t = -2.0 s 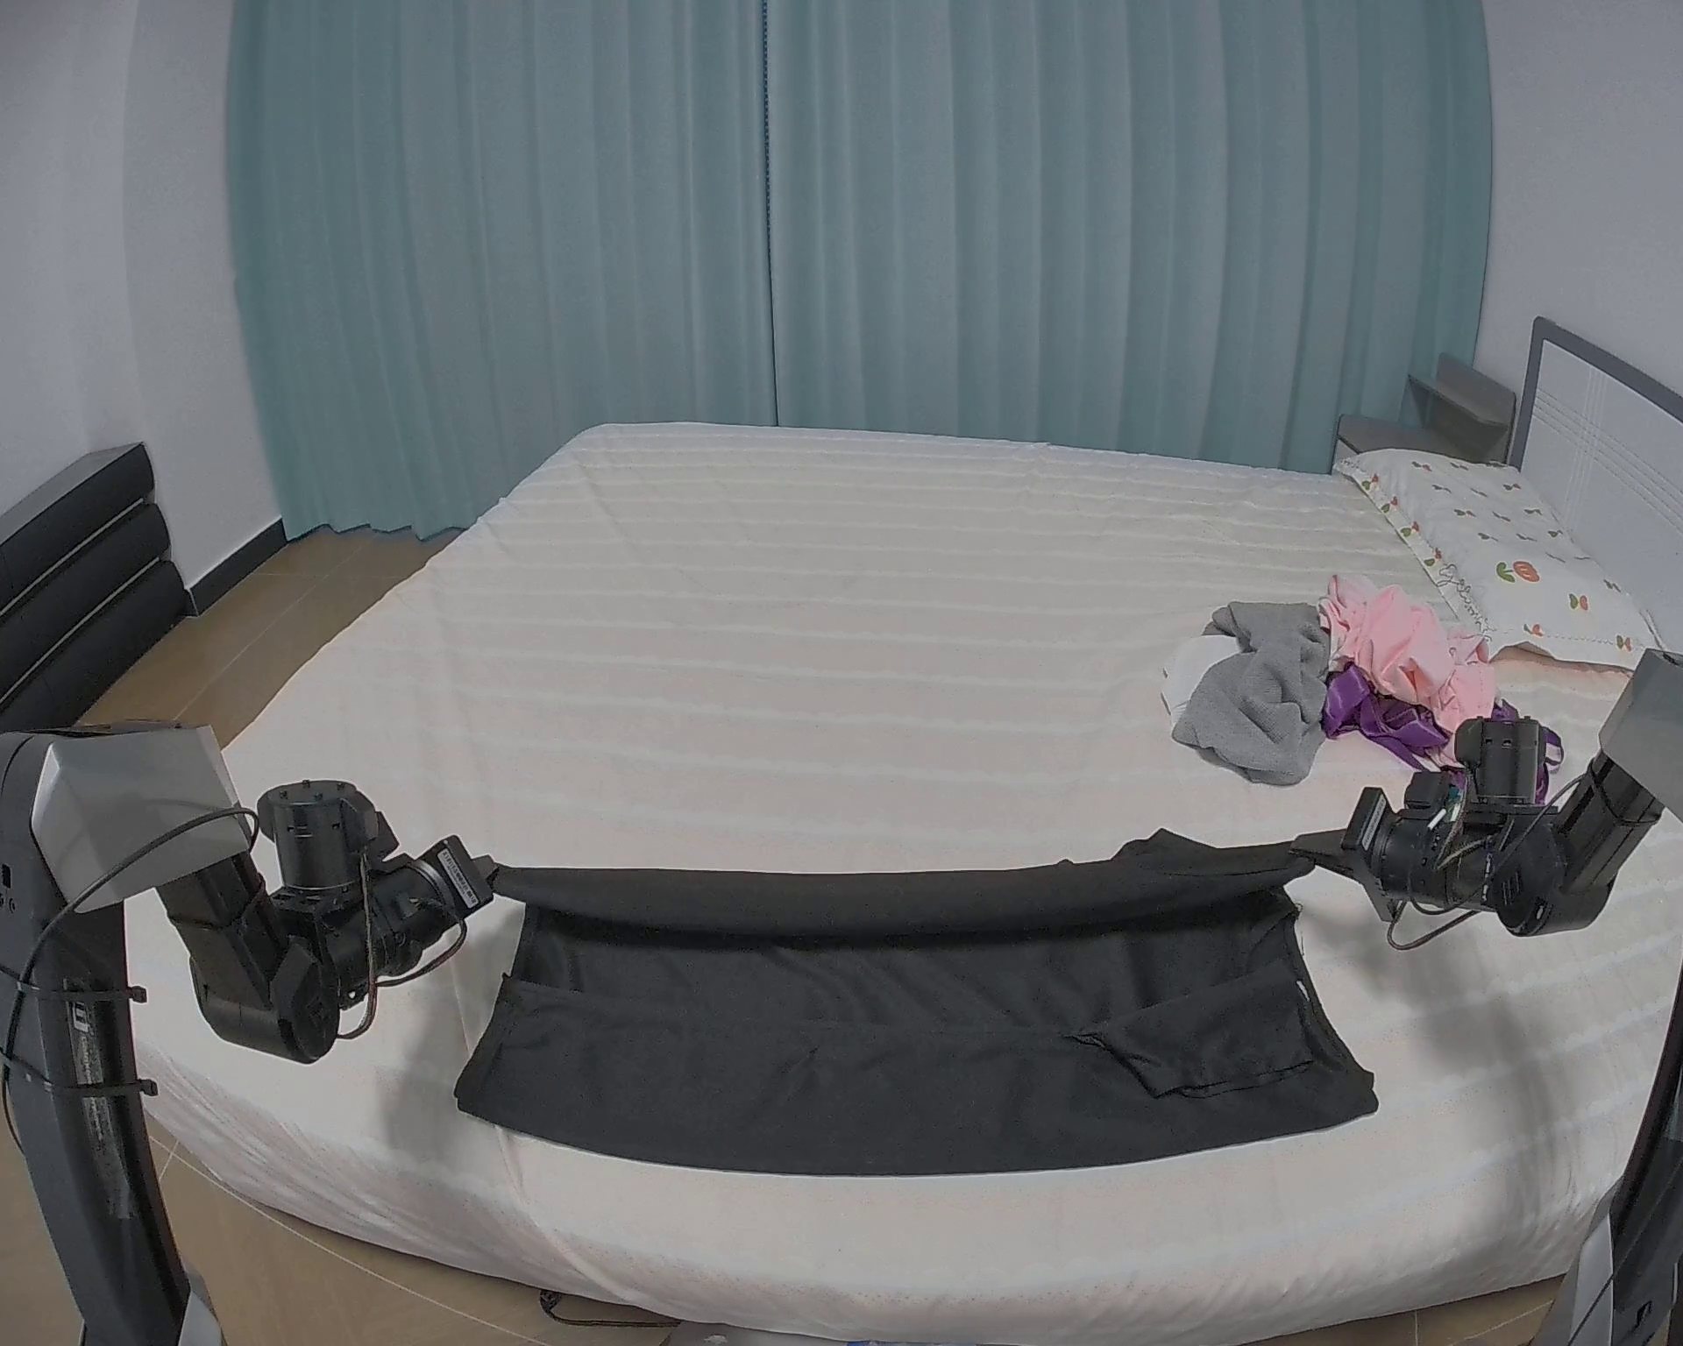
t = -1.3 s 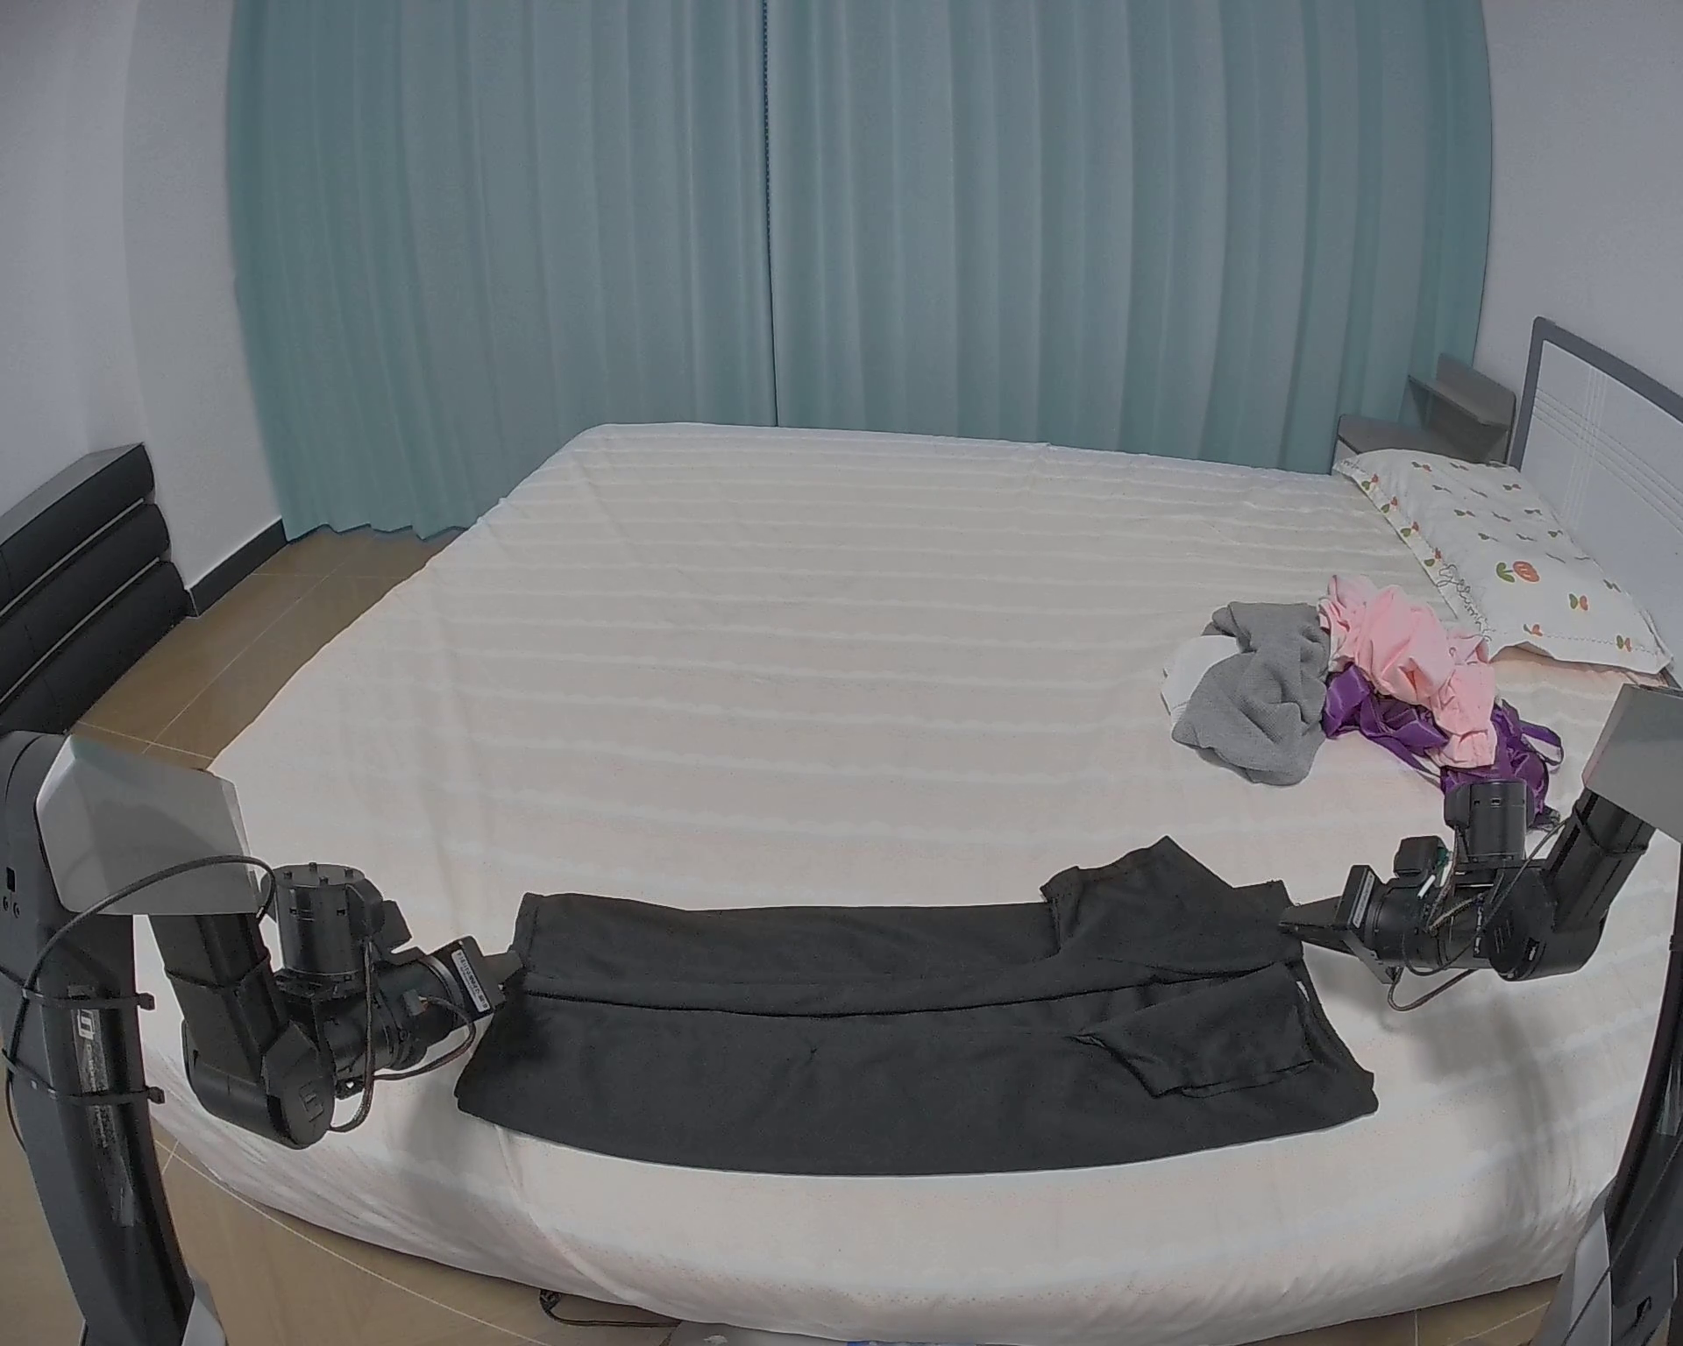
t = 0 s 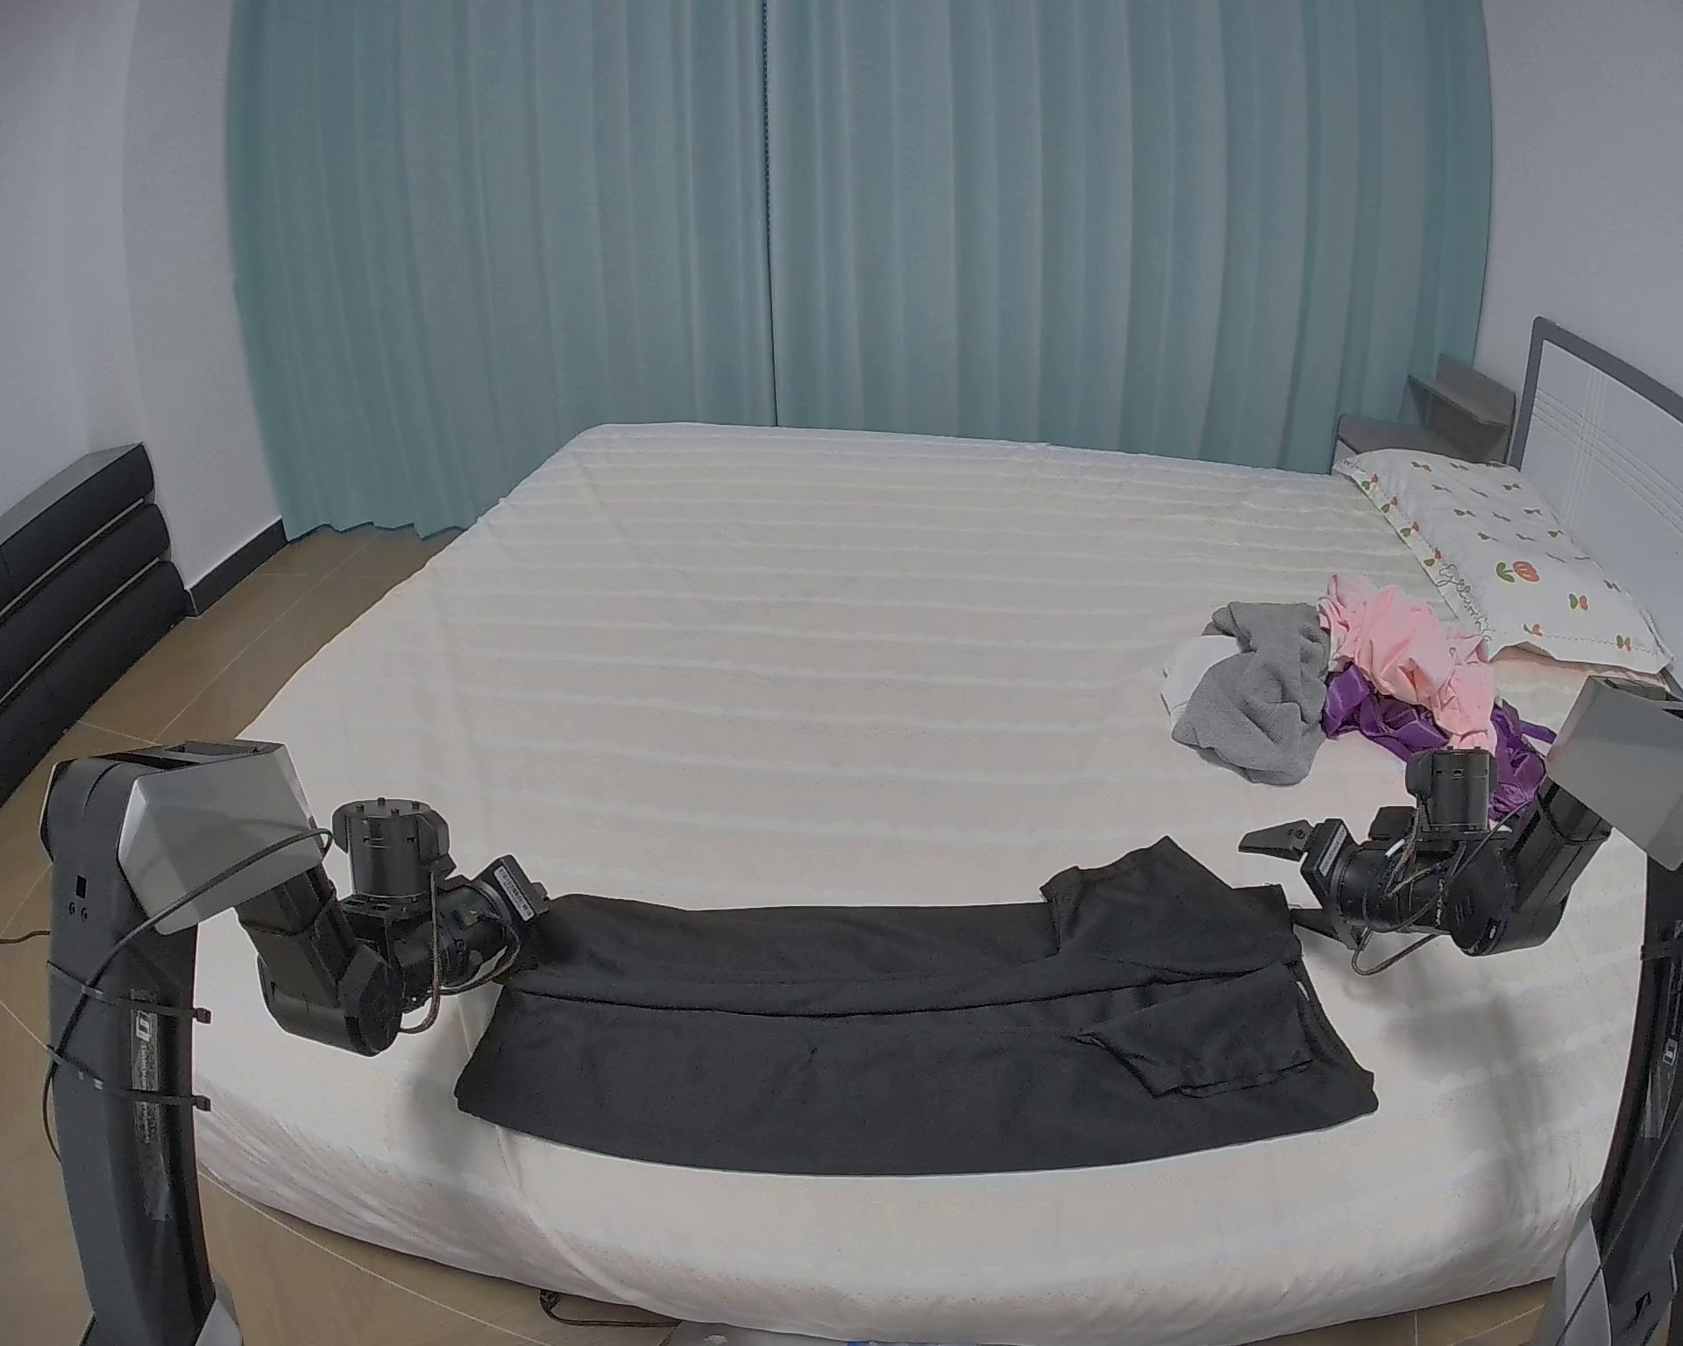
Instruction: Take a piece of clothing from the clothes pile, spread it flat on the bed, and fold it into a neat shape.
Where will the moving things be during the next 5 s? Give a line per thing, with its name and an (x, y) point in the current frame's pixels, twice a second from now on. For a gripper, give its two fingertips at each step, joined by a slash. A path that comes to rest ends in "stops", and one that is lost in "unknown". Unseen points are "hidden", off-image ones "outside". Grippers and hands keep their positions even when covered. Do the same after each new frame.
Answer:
robot's left gripper: (534, 891)/(538, 888) (516, 884)/(520, 880) (515, 888)/(519, 885) (515, 889)/(520, 884) (479, 914)/(540, 844) (469, 923)/(516, 843) (469, 924)/(516, 844) (469, 923)/(516, 843) (468, 923)/(516, 843) (475, 946)/(530, 865) (488, 964)/(558, 887)
robot's right gripper: (1246, 847)/(1293, 915) (1233, 839)/(1286, 903) (1277, 877)/(1280, 881) (1290, 880)/(1294, 885) (1268, 829)/(1316, 899) (1216, 840)/(1271, 901) (1188, 844)/(1251, 892) (1185, 883)/(1240, 916) (1240, 905)/(1244, 907) (1266, 917)/(1270, 919) (1278, 947)/(1282, 949)

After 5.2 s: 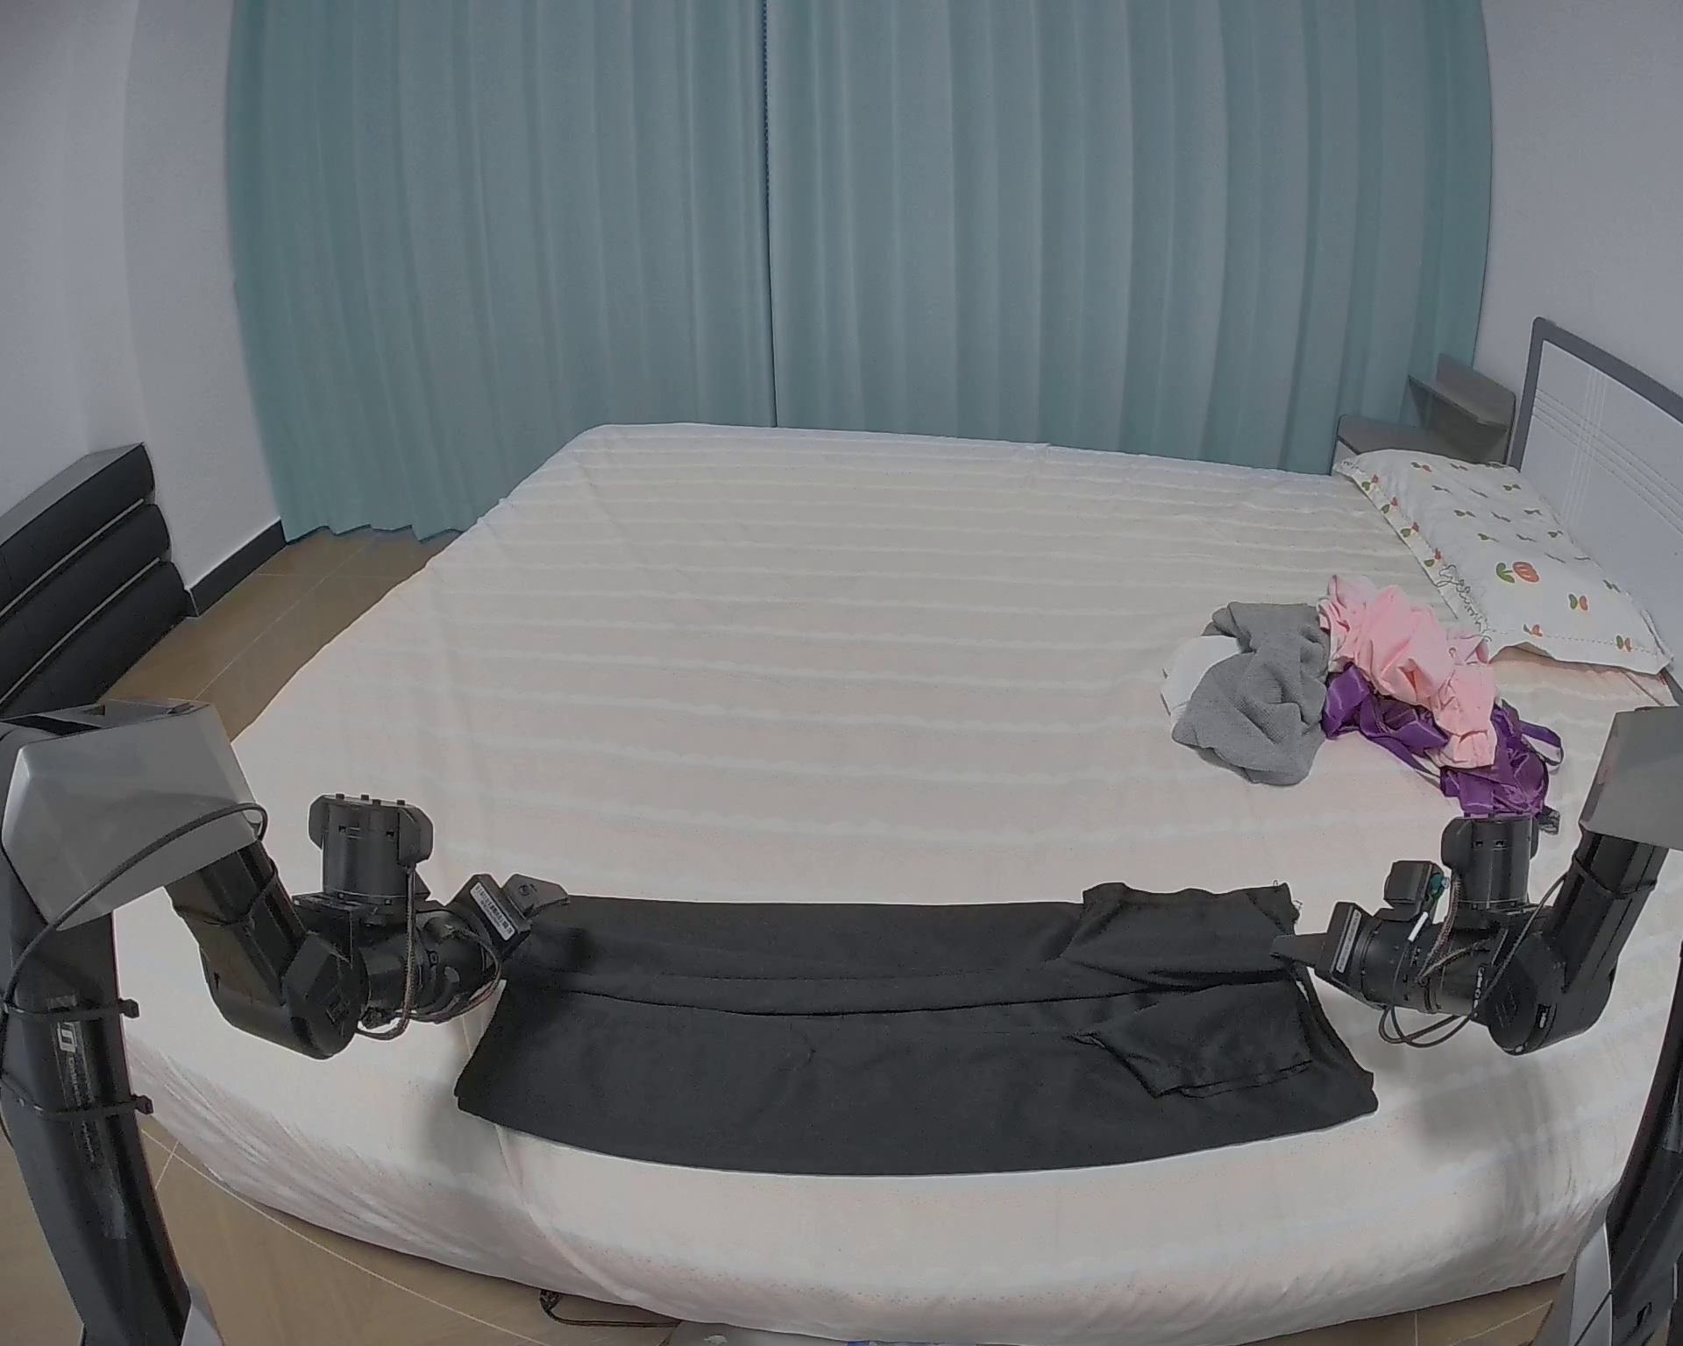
black garment: (918, 1028) (918, 1028) (918, 1028) (918, 1028) (918, 1028) (918, 1028) (917, 1028) (916, 1026) (914, 1024) (911, 1008) (912, 978)
robot's left gripper: (491, 969)/(562, 894) (526, 937)/(530, 933) (518, 921)/(522, 916) (516, 913)/(520, 909) (516, 912)/(520, 908) (515, 906)/(519, 902) (514, 906)/(518, 901) (514, 905)/(518, 900) (512, 895)/(516, 891) (509, 834)/(513, 829) (503, 774)/(507, 769)
robot's right gripper: (1278, 947)/(1281, 949) (1270, 939)/(1282, 947) (1264, 924)/(1330, 989) (1231, 907)/(1303, 985) (1244, 944)/(1258, 959) (1264, 943)/(1268, 948) (1219, 891)/(1287, 974) (1246, 945)/(1258, 959) (1261, 918)/(1265, 923) (1274, 853)/(1277, 858) (1261, 757)/(1264, 762)

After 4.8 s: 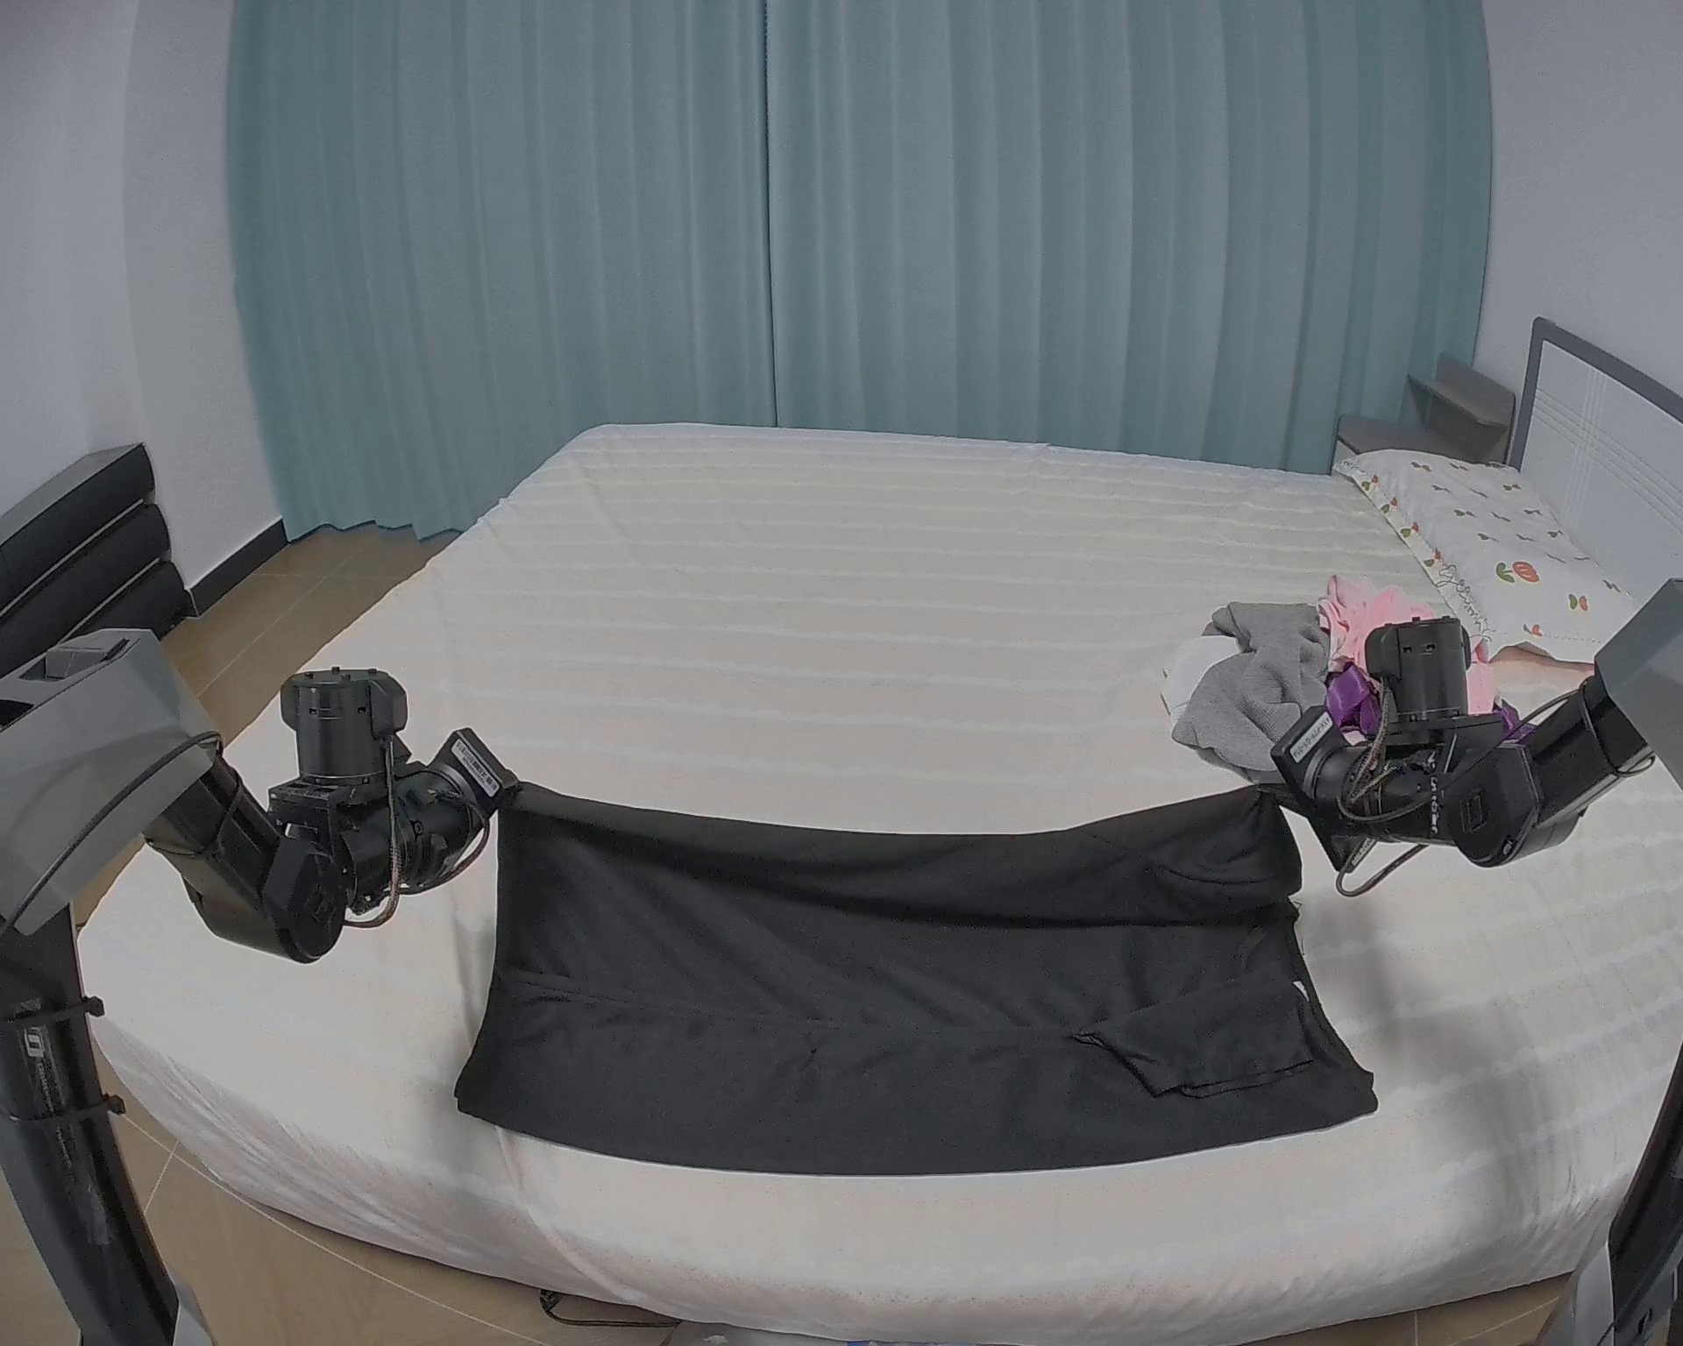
black garment: (910, 986) (915, 968) (918, 973) (918, 1008) (918, 1025) stops
robot's left gripper: (504, 783)/(508, 778) (505, 777)/(509, 773) (505, 797)/(509, 793) (501, 871)/(505, 866) (502, 920)/(507, 916) (471, 955)/(548, 889) (502, 910)/(574, 845) (527, 882)/(530, 879) (525, 882)/(529, 878) (528, 886)/(532, 883) (510, 909)/(553, 870)
robot's right gripper: (1266, 788)/(1269, 793) (1259, 747)/(1262, 751) (1266, 754)/(1269, 758) (1284, 848)/(1288, 852) (1280, 936)/(1284, 938) (1246, 906)/(1320, 959) (1252, 871)/(1313, 940) (1264, 861)/(1315, 940) (1259, 863)/(1301, 924) (1284, 881)/(1288, 887) (1276, 860)/(1306, 908)

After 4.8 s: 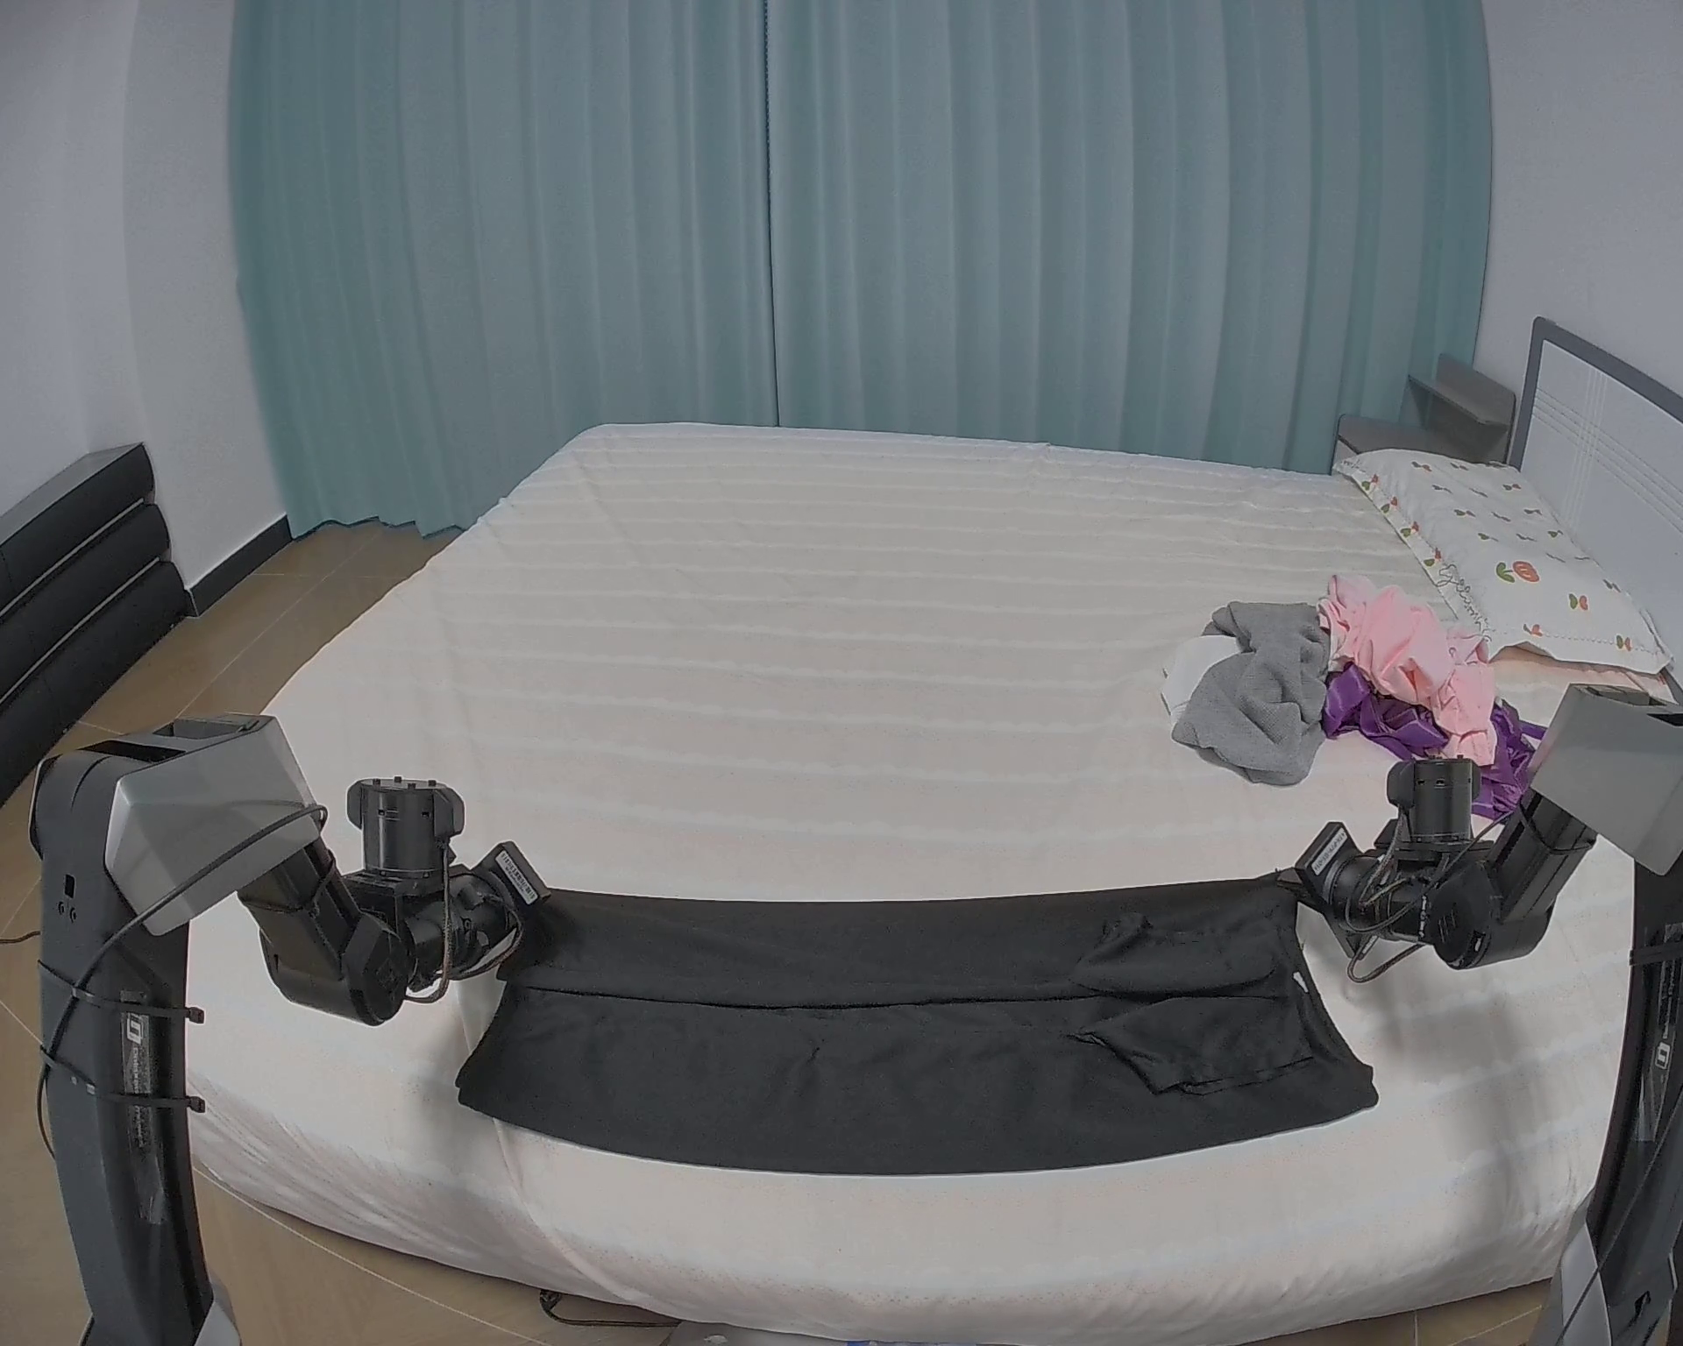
robot's left gripper: (528, 889)/(533, 885) (491, 928)/(555, 856) (470, 947)/(526, 863) stops
robot's right gripper: (1288, 882)/(1293, 889) (1264, 830)/(1310, 909) (1225, 869)/(1280, 938) (1236, 940)/(1241, 945) (1243, 903)/(1246, 907) (1234, 911)/(1238, 914) (1210, 926)/(1261, 951) (1206, 911)/(1253, 945) (1233, 901)/(1237, 904) (1228, 902)/(1249, 917) (1243, 882)/(1300, 943)

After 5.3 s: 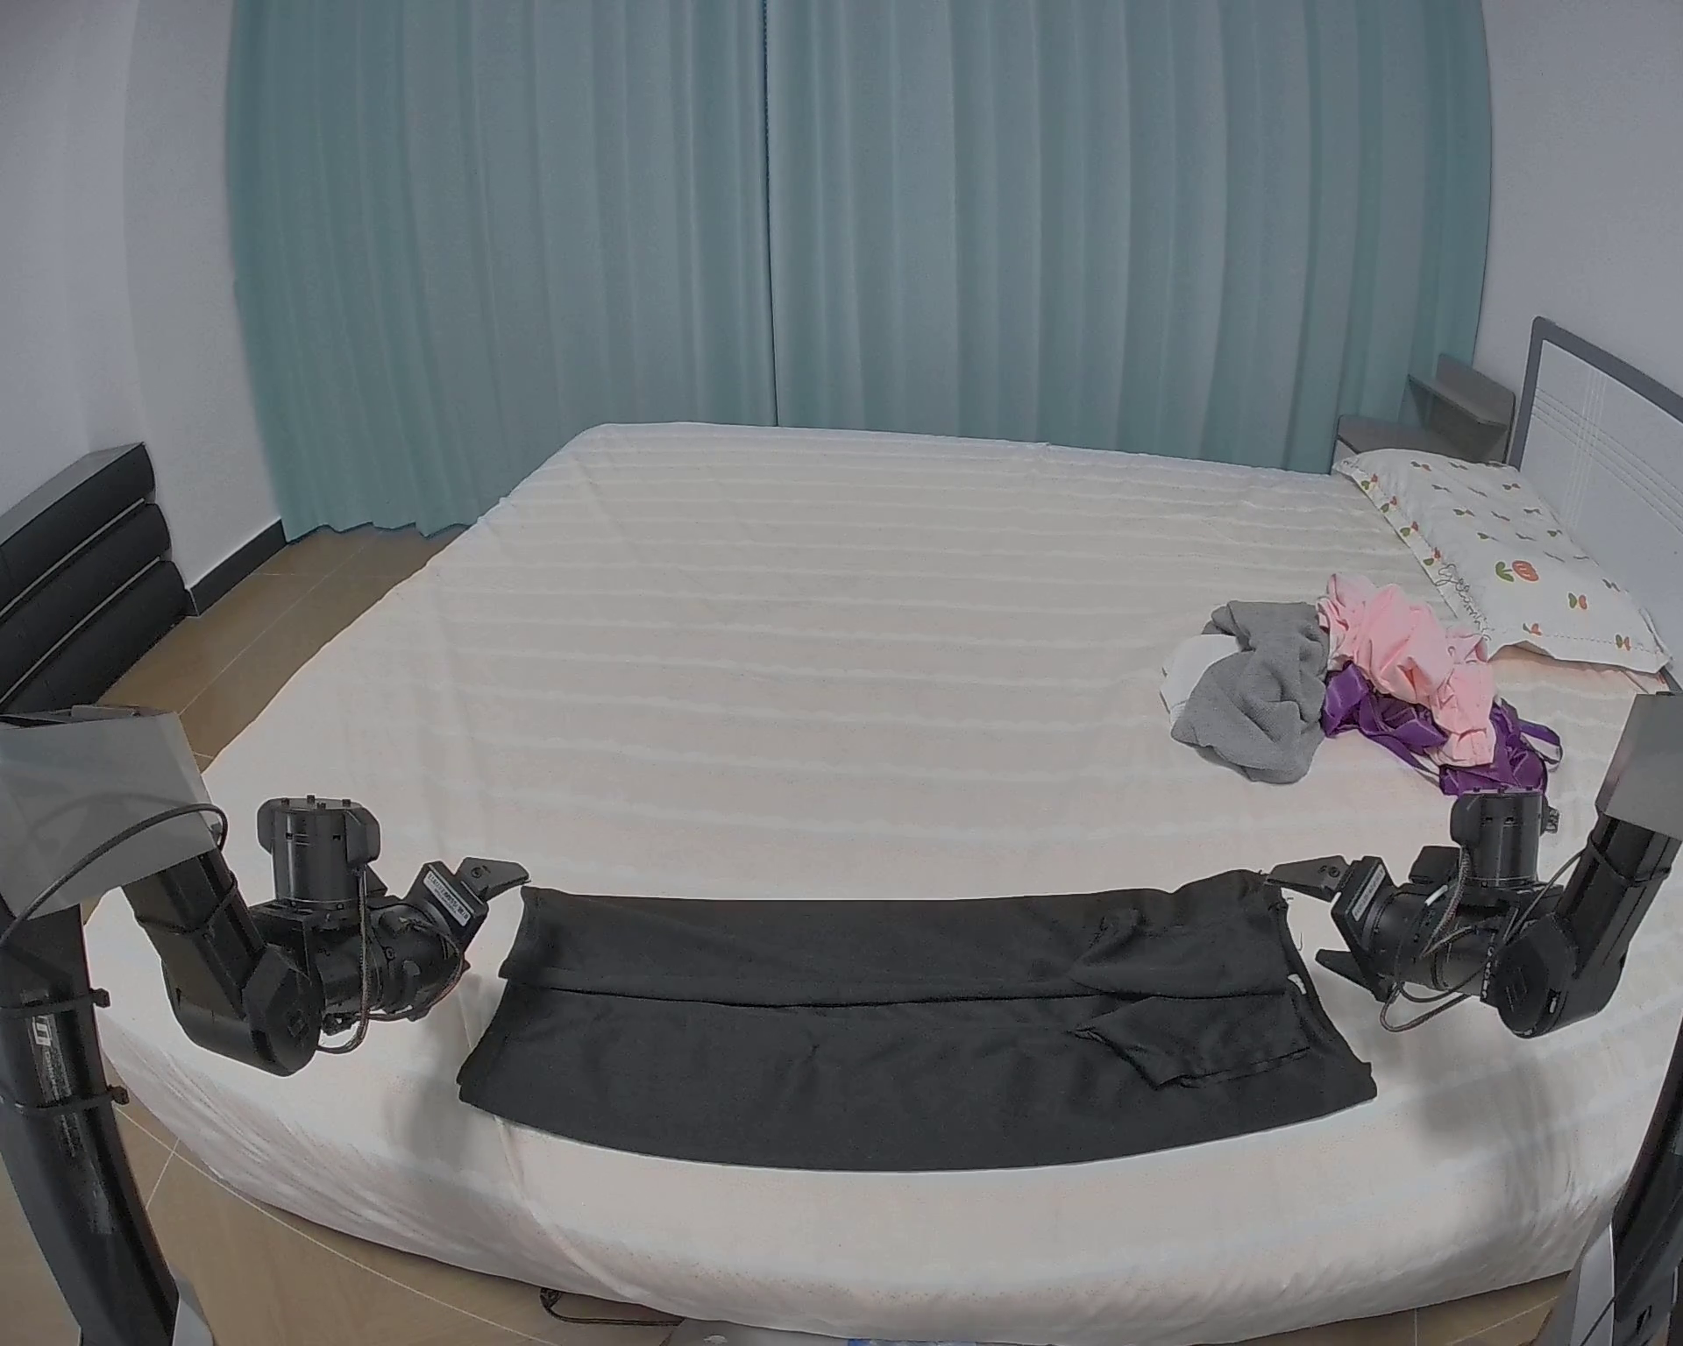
black garment: (918, 1017) (920, 986) (907, 989) (859, 997) (857, 1002) (857, 1002) (857, 1002) (857, 1002) (857, 983) (847, 974) (826, 971)
robot's left gripper: (465, 959)/(520, 873) (467, 958)/(523, 872) (471, 954)/(528, 867) (463, 925)/(522, 840) (443, 917)/(524, 861) (449, 958)/(531, 908) (480, 945)/(504, 931) (484, 939)/(490, 935) (485, 926)/(491, 922) (493, 898)/(499, 894) (517, 873)/(522, 869)
robot's right gripper: (1274, 879)/(1321, 955) (1284, 898)/(1326, 980) (1276, 908)/(1319, 989) (1275, 911)/(1318, 991) stops

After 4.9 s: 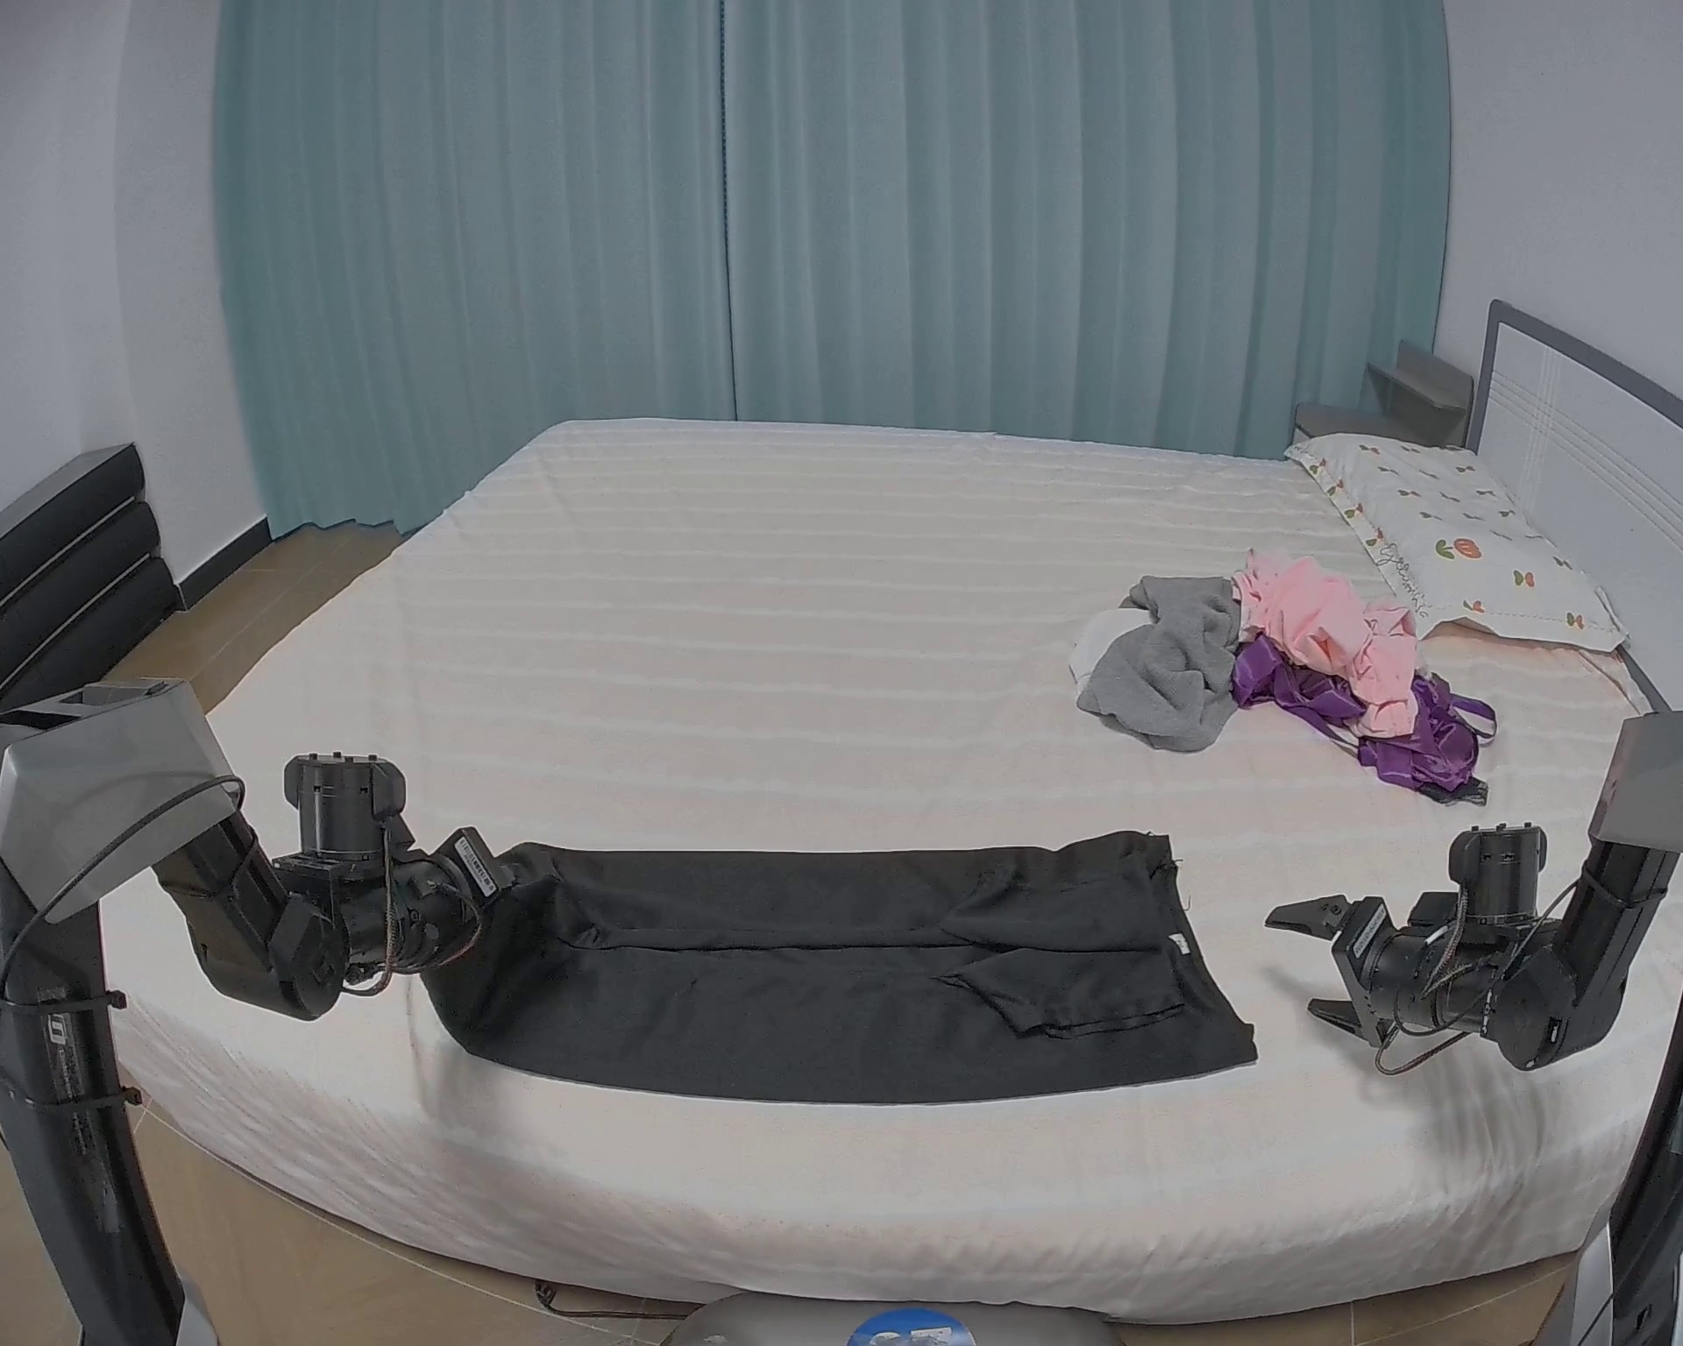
black garment: (836, 970) (785, 973) (733, 977) (705, 979) (694, 981) (696, 976) (705, 954) (705, 941) (789, 939) (894, 939) (923, 963)
robot's left gripper: (506, 881)/(511, 876) (580, 868)/(586, 863) (704, 844)/(711, 839) (761, 889)/(797, 873) (708, 929)/(816, 866) (595, 984)/(671, 898) (573, 995)/(644, 906) (567, 970)/(628, 871) (547, 955)/(602, 854) (546, 963)/(600, 862) (549, 972)/(606, 872)
robot's right gripper: (1275, 920)/(1315, 1004) (1273, 920)/(1314, 1004) (1272, 923)/(1313, 1006) (1272, 923)/(1313, 1006) (1272, 926)/(1313, 1009) (1266, 928)/(1309, 1011) (1267, 928)/(1309, 1011) (1260, 919)/(1304, 1001) (1195, 916)/(1251, 993) (1104, 937)/(1192, 995) (1061, 954)/(1169, 990)

